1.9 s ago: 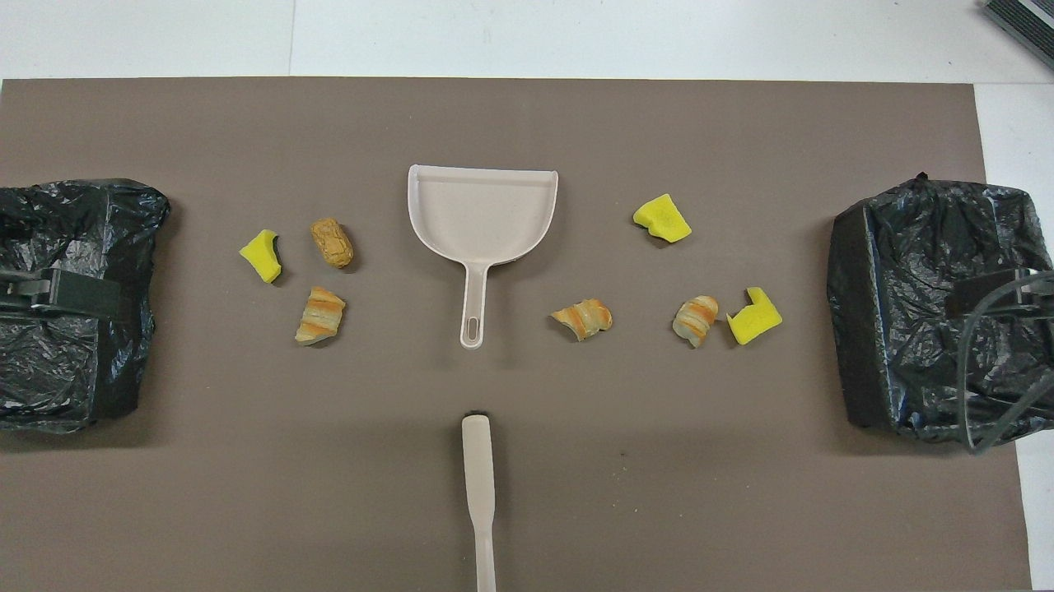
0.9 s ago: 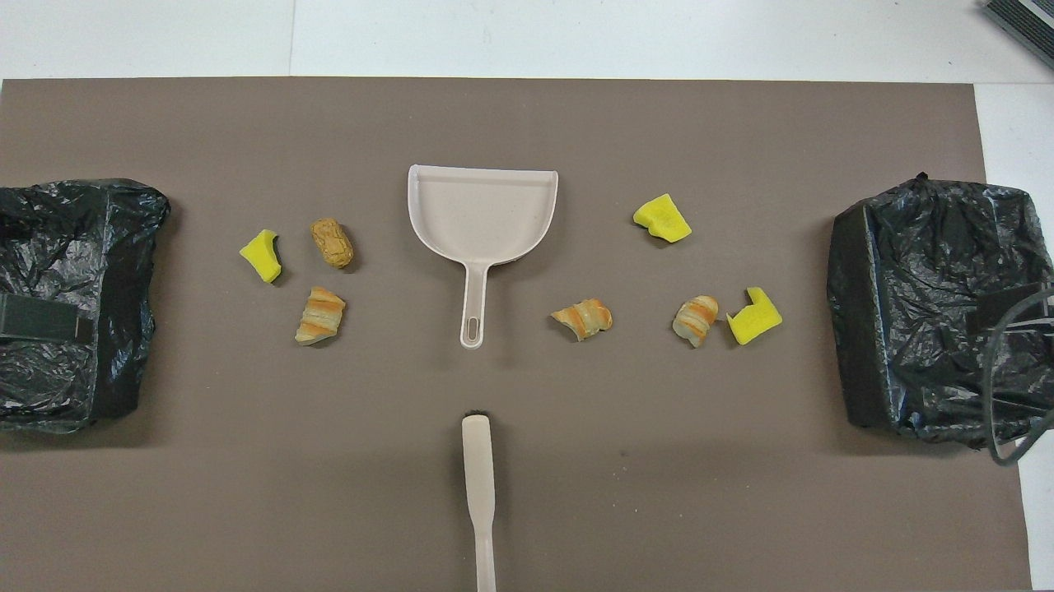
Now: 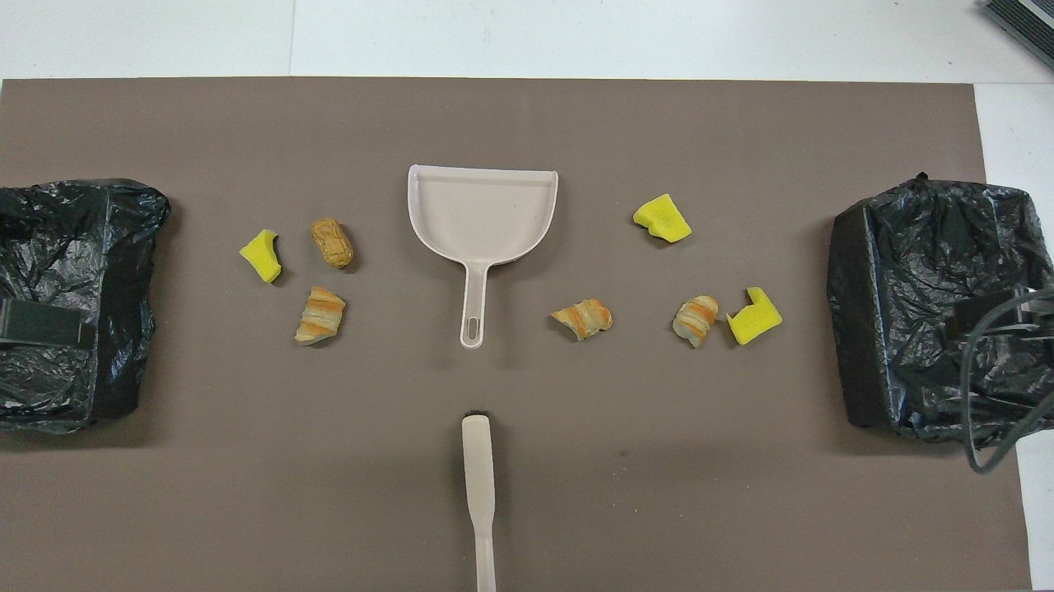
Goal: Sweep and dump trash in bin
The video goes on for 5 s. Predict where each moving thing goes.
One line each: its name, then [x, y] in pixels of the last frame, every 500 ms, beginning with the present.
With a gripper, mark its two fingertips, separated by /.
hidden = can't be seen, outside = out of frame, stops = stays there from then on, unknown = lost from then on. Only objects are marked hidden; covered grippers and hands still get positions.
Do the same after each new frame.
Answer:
beige hand brush: [481, 510] [481, 510] [481, 510] [481, 510] [481, 510] [481, 510] [480, 511] [475, 515] [472, 518] [470, 522] [463, 532]
robot's left gripper: [79, 337]/outside [142, 360]/[45, 361] [348, 394]/[264, 398] [454, 471]/[379, 476] [495, 531]/[430, 532] [506, 541]/[441, 543] [497, 548]/[453, 548] [482, 550]/[465, 551] [480, 554]/[463, 554] [479, 556]/[462, 556] [472, 568]/[455, 569]
robot's right gripper: outside/[957, 325] [981, 329]/[890, 333] [870, 303]/[789, 315] [747, 299]/[674, 308] [624, 310]/[557, 311] [539, 326]/[475, 326] [533, 317]/[469, 316] [509, 326]/[447, 327] [501, 315]/[444, 317] [494, 314]/[473, 318] [512, 309]/[490, 312]

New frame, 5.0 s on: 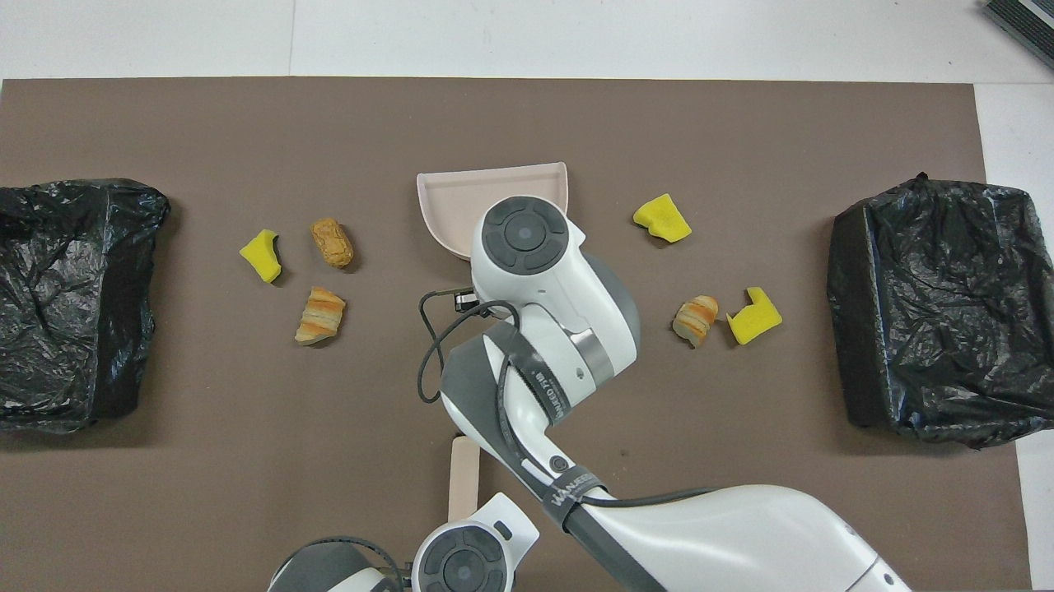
beige dustpan: [497, 225] [525, 217] [523, 245] [503, 306] [504, 319] [520, 321] [518, 321] [512, 322] stops
beige hand brush: [463, 533] [397, 506] [290, 418] [187, 309] [226, 287] [257, 305] [333, 326] [427, 357] [443, 362] [360, 372] [385, 397]
yellow sponge piece: [262, 255] [262, 255] [262, 255] [262, 255] [262, 255] [278, 264] [357, 285] [458, 317] [501, 337] stops
brown bread roll: [333, 242] [333, 242] [333, 242] [333, 242] [333, 242] [333, 242] [361, 234] [370, 232] stops
striped croissant piece: [319, 316] [319, 316] [319, 316] [319, 316] [319, 316] [319, 316] [374, 336] hidden hidden [446, 363] [460, 363]
robot's left gripper: [470, 571]/[452, 571] [429, 555]/[411, 557] [288, 457]/[268, 462] [192, 339]/[171, 342] [231, 313]/[212, 315] [264, 334]/[247, 336] [338, 353]/[321, 354] [436, 385]/[420, 386] [462, 384]/[445, 387] [361, 401]/[343, 407] [431, 451]/[413, 454]
robot's right gripper: [515, 307]/[494, 309] [578, 285]/[556, 291] [623, 296]/[608, 314] [610, 328]/[601, 350] [604, 329]/[599, 351] [624, 319]/[621, 341] [622, 319]/[620, 341] [615, 321]/[613, 342] stops

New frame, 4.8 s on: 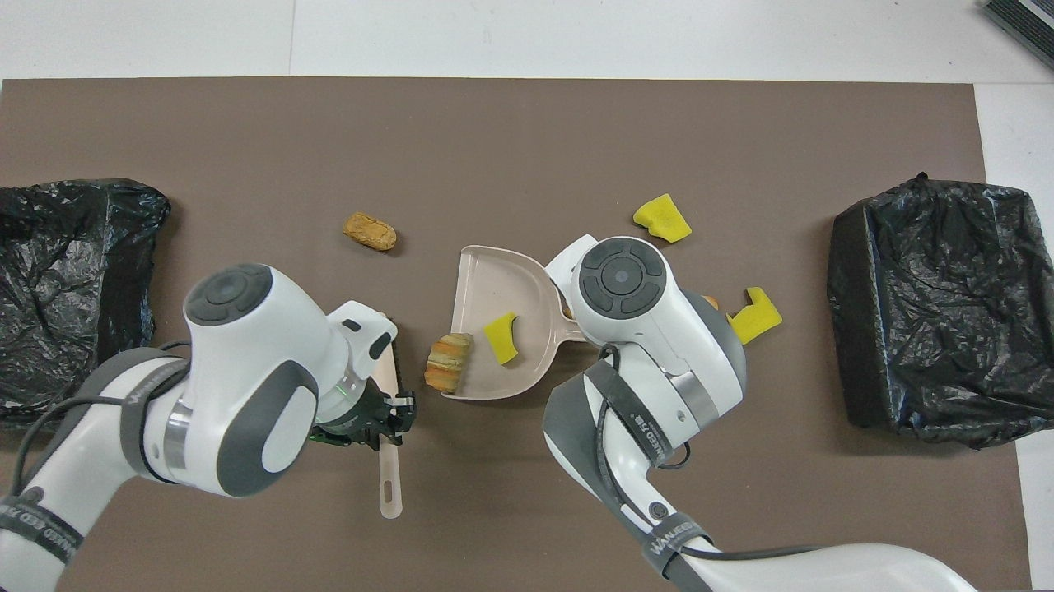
beige dustpan: [509, 324] [509, 324] [509, 324] [509, 324] [509, 324] [509, 324] [509, 324] [512, 321] [540, 303] [615, 290] [741, 292]
beige hand brush: [385, 413] [385, 380] [355, 331] [287, 262] [347, 272] [402, 327] [433, 356] [391, 347] [357, 366] [436, 413] [511, 443]
yellow sponge piece: [501, 337] [515, 338] [525, 339] [525, 339] [525, 339] [525, 339] [526, 339] [535, 341] [561, 323] [639, 309] [766, 309]
brown bread roll: [371, 232] [371, 232] [371, 232] [373, 232] [394, 240] [457, 267] [513, 301] [520, 304] [545, 285] [613, 265] [676, 241]
striped croissant piece: [446, 363] [475, 362] [496, 360] [496, 360] [496, 360] [496, 360] [496, 360] [501, 359] [525, 343] [600, 333] [725, 339]
robot's left gripper: [394, 432]/[377, 437] [463, 453]/[445, 455] [347, 358]/[328, 359] [283, 283]/[266, 283] [346, 298]/[330, 296] [398, 361]/[382, 356] [426, 394]/[412, 386] [381, 378]/[363, 374] [368, 398]/[347, 401] [452, 444]/[434, 446] [524, 473]/[507, 475]
robot's right gripper: [613, 322]/[612, 343] [613, 322]/[612, 343] [613, 322]/[612, 343] [613, 322]/[612, 343] [613, 322]/[612, 344] [614, 323]/[612, 344] [614, 323]/[612, 345] [617, 321]/[615, 342] [647, 298]/[646, 321] [737, 272]/[738, 297] [877, 256]/[883, 282]

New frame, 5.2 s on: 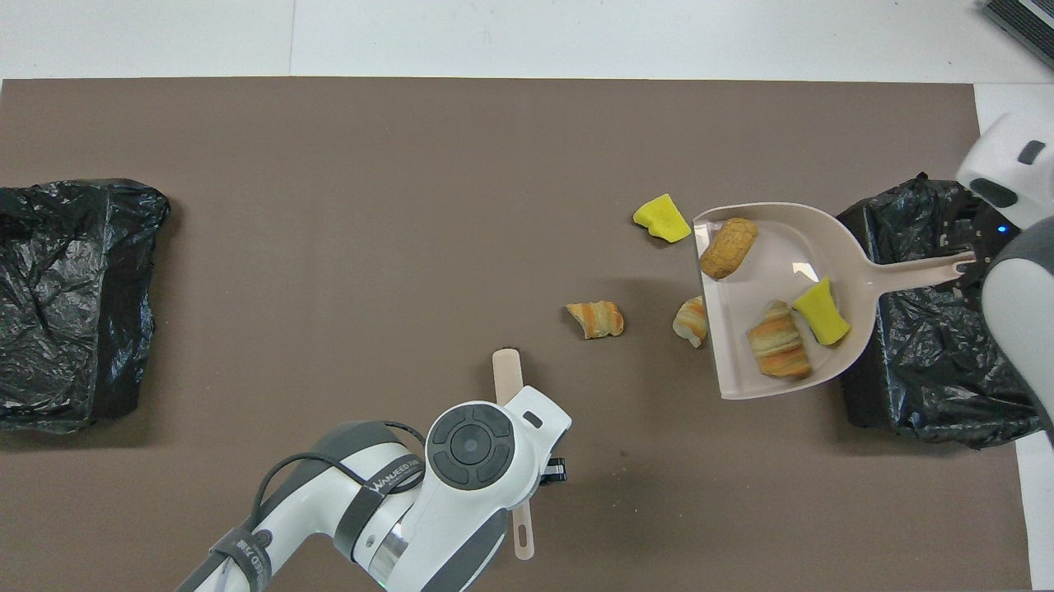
beige dustpan: [792, 296] [934, 280] [1032, 271] [1037, 300] [1045, 302] [1017, 298] [957, 256] [866, 210] [738, 199] [606, 200] [540, 203]
yellow sponge piece: [820, 311] [957, 296] [1042, 288] [1030, 316] [1003, 316] hidden [986, 326] hidden hidden [986, 326] [986, 326]
brown bread roll: [728, 247] [868, 232] [942, 230] [905, 240] [904, 240] [904, 240] hidden hidden [904, 240] stops
striped croissant piece: [779, 344] [909, 326] [995, 321] [953, 349] [920, 368] [904, 377] [904, 377] [904, 377] hidden [904, 377] [904, 377]
robot's left gripper: [528, 476]/[511, 477] [531, 476]/[508, 479] [528, 438]/[465, 450] [434, 345]/[370, 360] [299, 315]/[230, 322] [208, 300]/[133, 303] [135, 319]/[44, 321] [123, 318]/[29, 320] [121, 300]/[26, 302] stops
robot's right gripper: [934, 255]/[941, 282] outside outside outside outside outside outside [989, 273]/[966, 292] [787, 278]/[763, 285] [628, 280]/[605, 281] [540, 296]/[519, 295]

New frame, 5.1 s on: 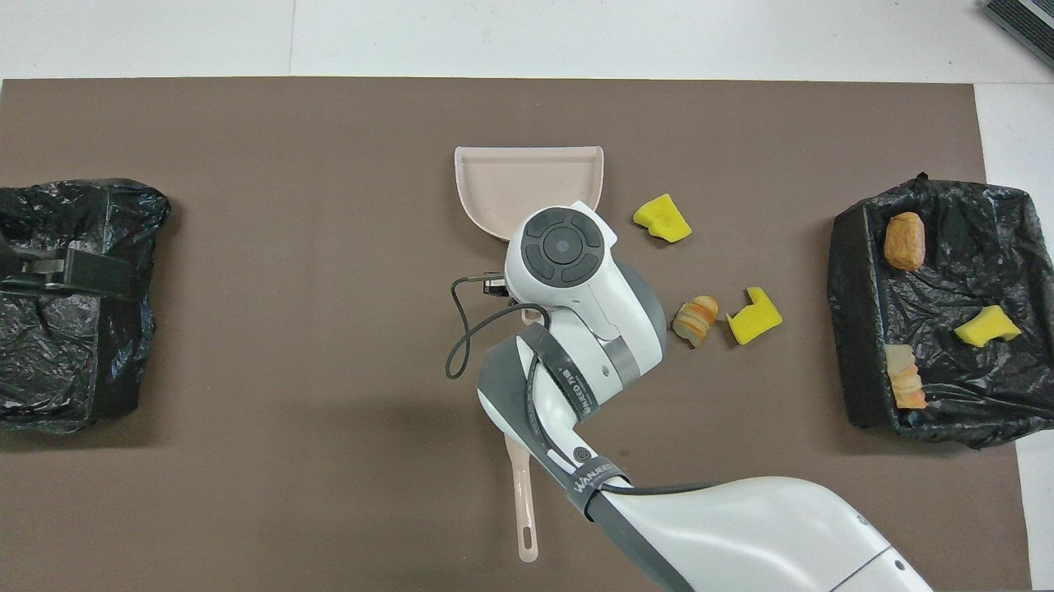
beige dustpan: [529, 204] [529, 204] [529, 204] [529, 204] [529, 204] [529, 204] [529, 204] [525, 195] [487, 184] [448, 224] [413, 265]
beige hand brush: [519, 449] [519, 449] [519, 449] [519, 449] [519, 449] [519, 449] [532, 452] [591, 448] hidden hidden [779, 371]
robot's left gripper: [127, 286]/[32, 287] [157, 263]/[65, 261] [251, 196]/[171, 194] [417, 194]/[348, 196] [520, 240]/[456, 237] [551, 263]/[491, 264] [550, 268]/[495, 269] [526, 268]/[507, 267] [460, 257]/[440, 251] [365, 268]/[346, 258] [328, 318]/[317, 301]
robot's right gripper: [541, 290]/[519, 290] [561, 278]/[499, 279] [576, 321]/[510, 325] [550, 420]/[485, 423] [550, 486]/[493, 489] [541, 490]/[507, 491] [540, 490]/[523, 490] [593, 495]/[575, 493] [682, 454]/[664, 450] [795, 415]/[776, 410] [789, 405]/[771, 405]

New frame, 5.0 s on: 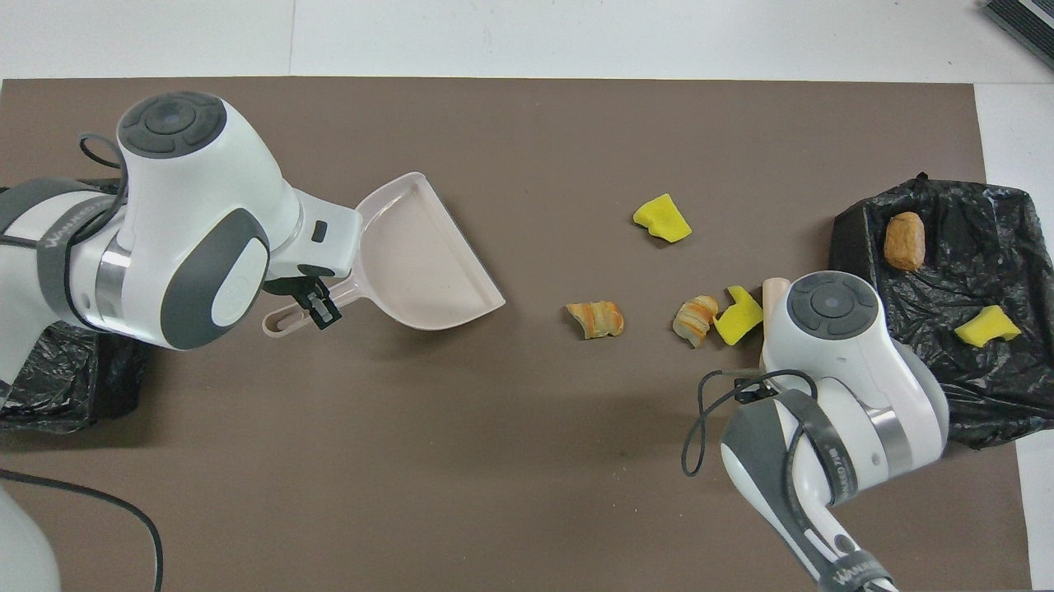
beige dustpan: [412, 263] [448, 301] [463, 327] [463, 334] [460, 334] [459, 327] [462, 316] [462, 309] [459, 303] stops
beige hand brush: [782, 372] [704, 364] [642, 371] [559, 375] [512, 381] [611, 340] [709, 285] [703, 261] [616, 294] [556, 331] [530, 349]
striped croissant piece: [596, 319] [596, 319] [569, 308] [504, 295] [475, 279] [473, 272] [469, 257] [466, 250] [462, 244] [456, 243] [453, 245]
striped croissant piece: [695, 319] [644, 332] [587, 350] [502, 366] [467, 375] [468, 369] [470, 354] [471, 347] [470, 340] stops
notched yellow sponge piece: [739, 316] [673, 322] [611, 335] [523, 332] [471, 331] [469, 323] [468, 308] [467, 301] [464, 294] [453, 293] [443, 296]
yellow sponge piece: [662, 217] [662, 217] [662, 217] [662, 217] [662, 217] [662, 217] [662, 217] [644, 223] [569, 257] [497, 290] [459, 303]
robot's left gripper: [328, 315]/[316, 298] [362, 345]/[352, 327] [380, 372]/[371, 354] [382, 384]/[372, 366] [383, 385]/[372, 368] [385, 380]/[374, 363] [387, 372]/[375, 355] [392, 368]/[379, 352] stops
robot's right gripper: [791, 406]/[773, 406] [723, 395]/[707, 398] [659, 407]/[643, 409] [574, 413]/[558, 414] [523, 423]/[507, 424] [619, 380]/[602, 382] [754, 314]/[736, 318] [723, 290]/[707, 295] [636, 321]/[623, 329] [584, 360]/[572, 368] [543, 401]/[529, 410]

